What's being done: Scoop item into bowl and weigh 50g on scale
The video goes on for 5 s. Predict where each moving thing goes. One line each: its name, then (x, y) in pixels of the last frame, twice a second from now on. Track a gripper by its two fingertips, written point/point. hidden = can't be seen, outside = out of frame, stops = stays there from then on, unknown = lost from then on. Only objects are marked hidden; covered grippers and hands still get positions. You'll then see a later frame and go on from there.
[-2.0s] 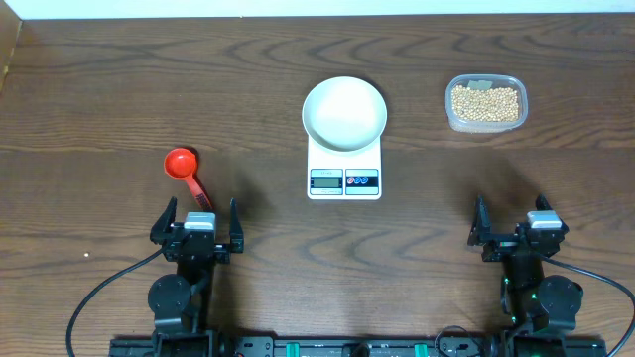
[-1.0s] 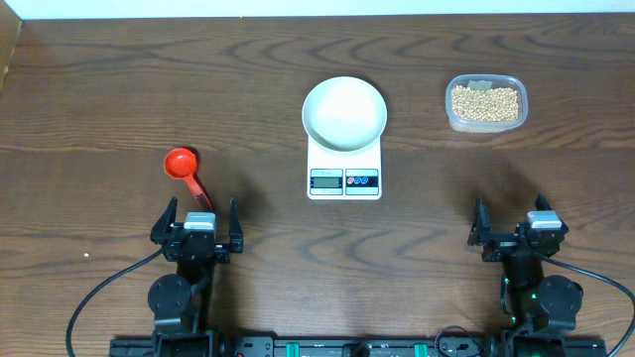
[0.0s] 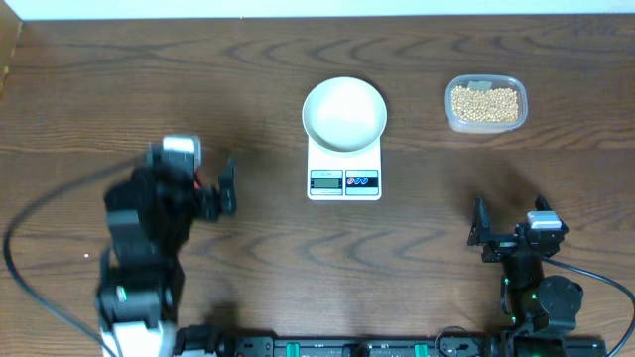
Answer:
red measuring scoop: (188, 175) (188, 175) (188, 175) (188, 175) (194, 136) (273, 83) (358, 79) (305, 61) (313, 70) (327, 97) (330, 100)
robot's left gripper: (175, 149)/(231, 158) (178, 110)/(224, 109) (140, 152)/(175, 139) (155, 161)/(172, 154) (180, 161)/(182, 160) (273, 64)/(274, 63) (346, 86)/(347, 84) (283, 68)/(283, 66) (297, 73)/(297, 72) (306, 116)/(307, 114) (300, 120)/(300, 118)
robot's right gripper: (478, 199)/(534, 198) (478, 199)/(534, 198) (478, 199)/(534, 198) (478, 199)/(534, 198) (478, 199)/(534, 198) (478, 199)/(534, 198) (490, 195)/(549, 197) (471, 154)/(533, 127) (441, 56)/(475, 43) (355, 89)/(360, 87) (342, 104)/(345, 105)

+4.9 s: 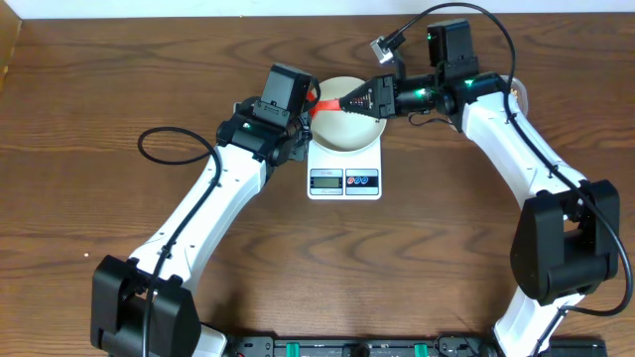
red measuring scoop: (323, 104) (357, 83) (390, 68) (424, 79) (448, 80) (450, 81) (452, 84) (453, 87) (454, 91) stops
robot's left gripper: (300, 120)/(300, 118) (298, 142)/(302, 113) (299, 99)/(335, 89) (316, 144)/(326, 146) (356, 185)/(358, 186) (357, 187)/(359, 187) (354, 174)/(355, 175) (350, 170)/(351, 171) (350, 175)/(351, 176) (355, 167)/(356, 168) (352, 176)/(354, 177)
robot's right gripper: (341, 103)/(346, 104) (343, 102)/(343, 102) (427, 62)/(427, 62) (446, 84)/(446, 84) (462, 82)/(462, 82) (464, 83)/(464, 83) (464, 86)/(464, 86) (465, 89)/(465, 89) (465, 92)/(465, 92) (467, 95)/(467, 95) (468, 97)/(468, 97)

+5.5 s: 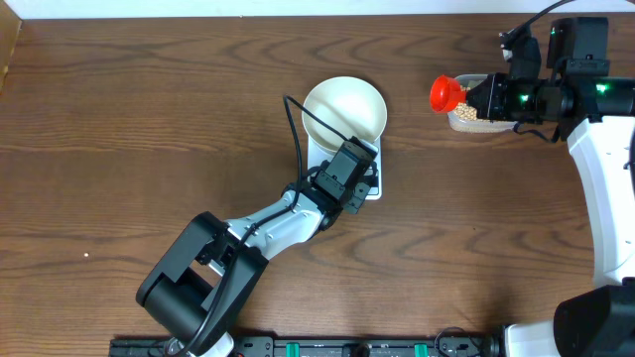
red measuring scoop: (457, 95) (457, 95) (457, 95) (460, 92) (467, 84) (474, 76) (478, 53) (478, 48) (477, 51) (476, 57) (482, 68)
robot's left gripper: (352, 176)/(353, 177) (352, 174)/(353, 175) (354, 162)/(356, 163) (352, 177)/(354, 178) (348, 167)/(349, 168) (331, 188)/(332, 189) (330, 190)/(331, 191) (314, 180)/(316, 180) (306, 177)/(324, 182) (305, 174)/(325, 181) (291, 167)/(338, 184)
robot's right gripper: (468, 97)/(468, 97) (468, 97)/(468, 97) (468, 97)/(468, 97) (468, 97)/(468, 97) (470, 87)/(470, 87) (481, 77)/(481, 77) (486, 58)/(486, 58) (485, 56)/(485, 56) (485, 58)/(485, 58) (484, 63)/(484, 63) (492, 76)/(492, 76)

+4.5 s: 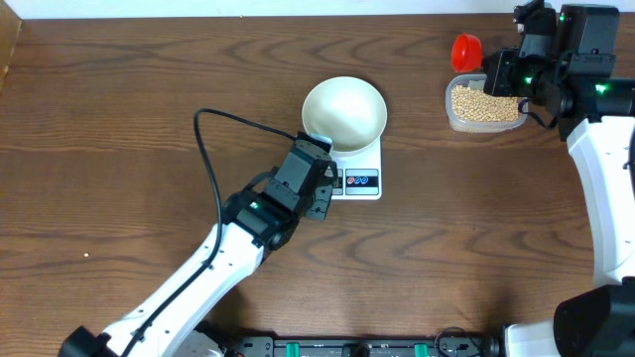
red measuring scoop: (476, 57) (482, 68) (498, 84) (510, 100) (500, 102) (494, 103) (488, 104) (486, 105) (487, 106) (484, 105) (497, 106)
robot's left gripper: (305, 174)/(325, 181) (291, 167)/(338, 184) stops
robot's right gripper: (484, 63)/(484, 63) (492, 76)/(492, 76) (515, 76)/(515, 76) (515, 97)/(515, 97) (493, 104)/(493, 104) (509, 103)/(509, 103) (502, 109)/(502, 109) (517, 115)/(517, 115) (516, 116)/(516, 116) (509, 116)/(509, 116) (523, 119)/(523, 119)

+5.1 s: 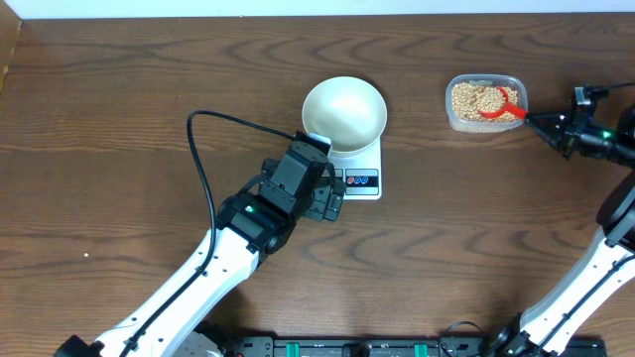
red measuring scoop: (501, 106) (493, 100) (485, 95) (476, 89) (448, 80) (412, 81) (379, 92) (368, 95) (358, 98) hidden hidden
robot's right gripper: (527, 118)/(527, 118) (533, 113)/(533, 113) (527, 107)/(527, 107) (501, 103)/(501, 103) (480, 87)/(480, 87) (437, 87)/(437, 87) (401, 105)/(401, 105) (382, 109)/(382, 109) (377, 98)/(377, 98) (362, 97)/(362, 97) (358, 87)/(358, 87)

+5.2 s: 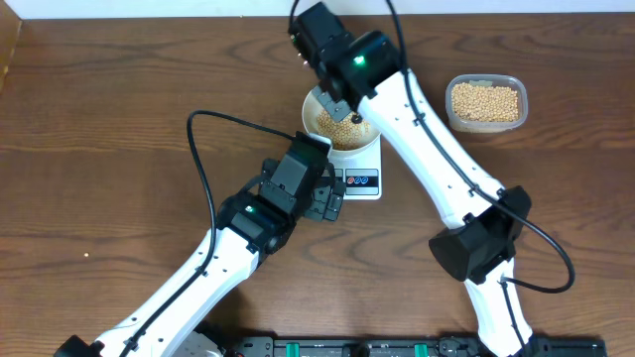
red measuring scoop: hidden hidden hidden (494, 29) (453, 32) (419, 32) (418, 18) (418, 3) (417, 0) (395, 33) (379, 59)
robot's right gripper: (351, 89)/(351, 89) (358, 84)/(358, 84) (481, 34)/(481, 34) (535, 34)/(535, 34) (493, 31)/(493, 31) (444, 40)/(444, 40) (446, 30)/(446, 30) (442, 5)/(442, 5) (441, 3)/(441, 3) (424, 23)/(424, 23) (390, 82)/(390, 82)

